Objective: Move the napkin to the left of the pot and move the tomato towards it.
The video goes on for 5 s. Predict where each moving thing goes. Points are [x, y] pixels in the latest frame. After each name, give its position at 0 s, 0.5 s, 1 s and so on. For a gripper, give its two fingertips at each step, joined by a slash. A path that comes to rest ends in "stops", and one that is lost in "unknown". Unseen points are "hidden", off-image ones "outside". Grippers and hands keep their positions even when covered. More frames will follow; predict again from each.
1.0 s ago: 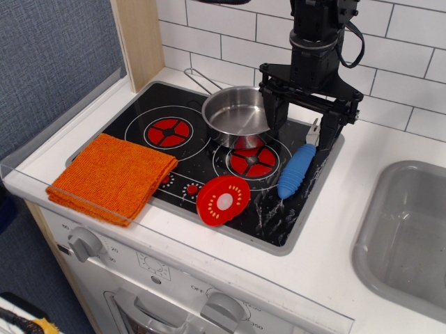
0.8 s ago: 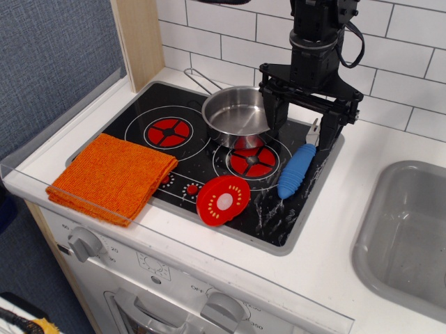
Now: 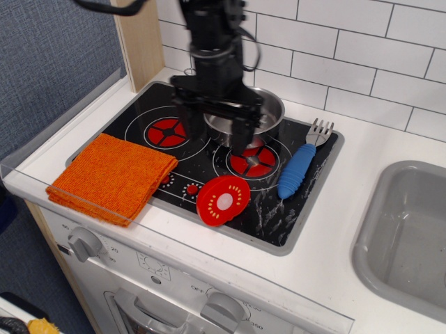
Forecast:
orange napkin: [112, 179] [112, 179] [112, 179] [131, 147] [153, 115] [163, 107] [169, 111] [169, 115] [168, 118] stops
black robot gripper: [193, 138]/[239, 154] [136, 152]/[182, 167] [98, 168]/[141, 181] [119, 139]/[160, 149] [144, 111]/[182, 118] [157, 103]/[195, 109] [167, 95]/[206, 102] [162, 95]/[200, 104] [158, 96]/[195, 107] stops

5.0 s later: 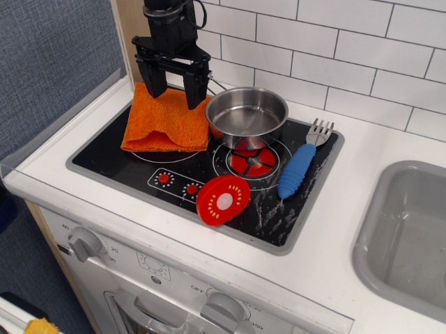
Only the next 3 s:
red toy tomato half: [223, 200] [223, 200] [223, 200] [223, 200] [223, 200] [225, 202] [231, 207]
black robot gripper: [156, 97]/[193, 109] [156, 97]/[193, 109] [164, 61]/[201, 72] [175, 83]/[215, 97] [192, 138]/[237, 158] [204, 188]/[246, 213] [219, 197]/[247, 223]

